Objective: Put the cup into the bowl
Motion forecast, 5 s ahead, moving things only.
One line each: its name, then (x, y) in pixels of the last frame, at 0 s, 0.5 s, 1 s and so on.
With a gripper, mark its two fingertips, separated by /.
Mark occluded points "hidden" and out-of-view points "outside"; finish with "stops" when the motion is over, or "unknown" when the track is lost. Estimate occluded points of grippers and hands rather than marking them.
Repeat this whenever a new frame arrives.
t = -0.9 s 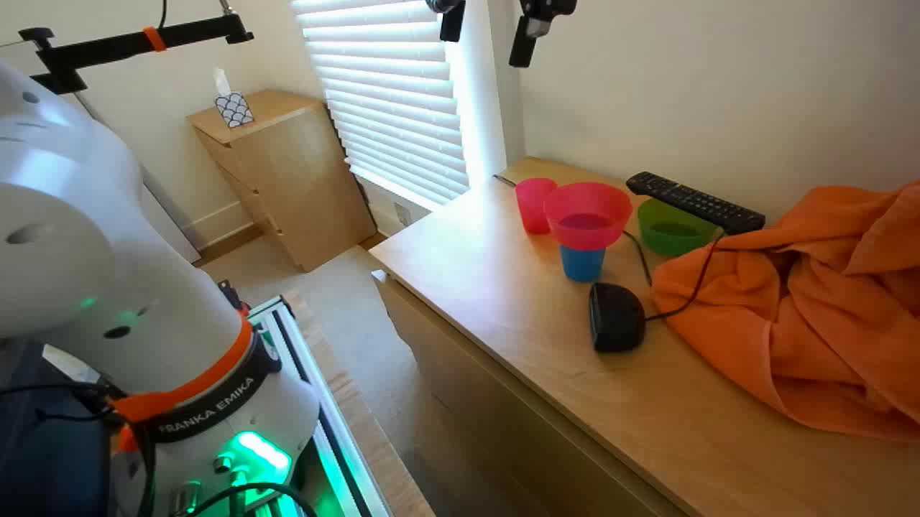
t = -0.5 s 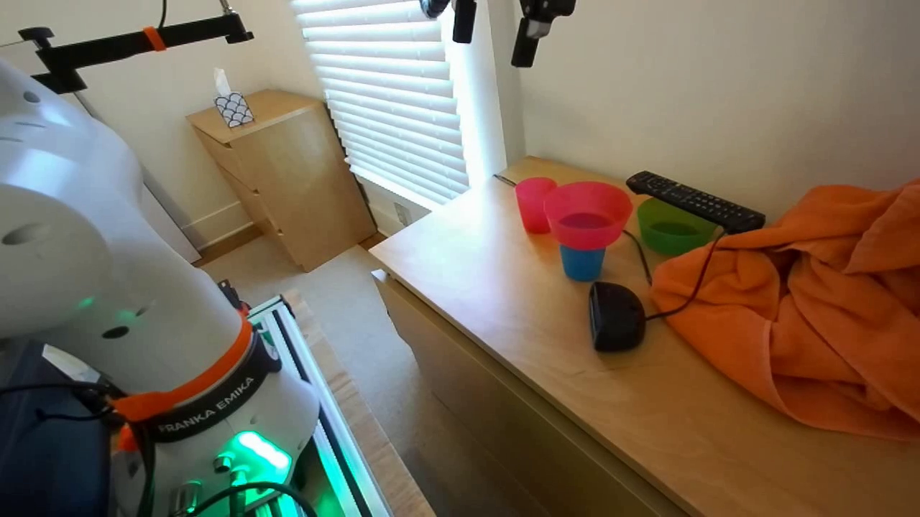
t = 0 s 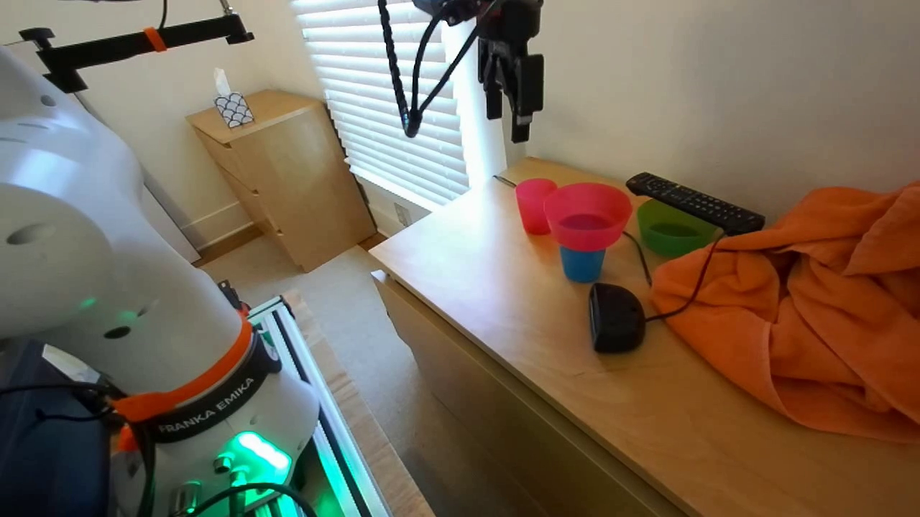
pink plastic cup: (538, 205) (538, 205) (538, 205) (539, 202) (540, 198) (540, 187) (535, 142) (551, 115) (574, 123) (583, 150) (585, 170)
gripper: (521, 141)/(496, 120) (518, 154)/(498, 132) (519, 184)/(520, 156) (519, 219)/(529, 191) (534, 231)/(541, 218) (532, 208)/(533, 206) (525, 167)/(525, 166) (543, 128)/(545, 127) (556, 144)/(557, 142) (566, 174)/(568, 172) (566, 192)/(567, 190)

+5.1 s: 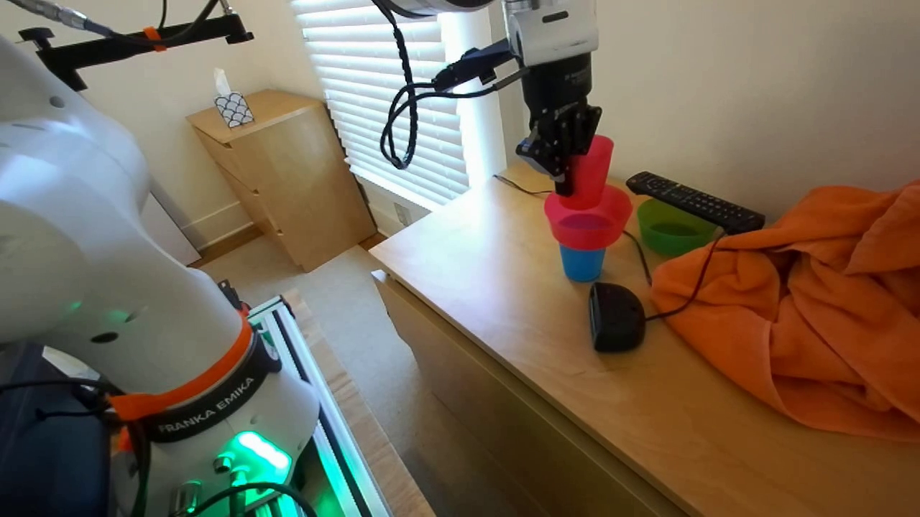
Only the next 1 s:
pink plastic cup: (585, 172) (587, 190) (587, 199)
gripper: (565, 194)/(567, 193) (571, 212)/(573, 211) (570, 218)/(572, 216)

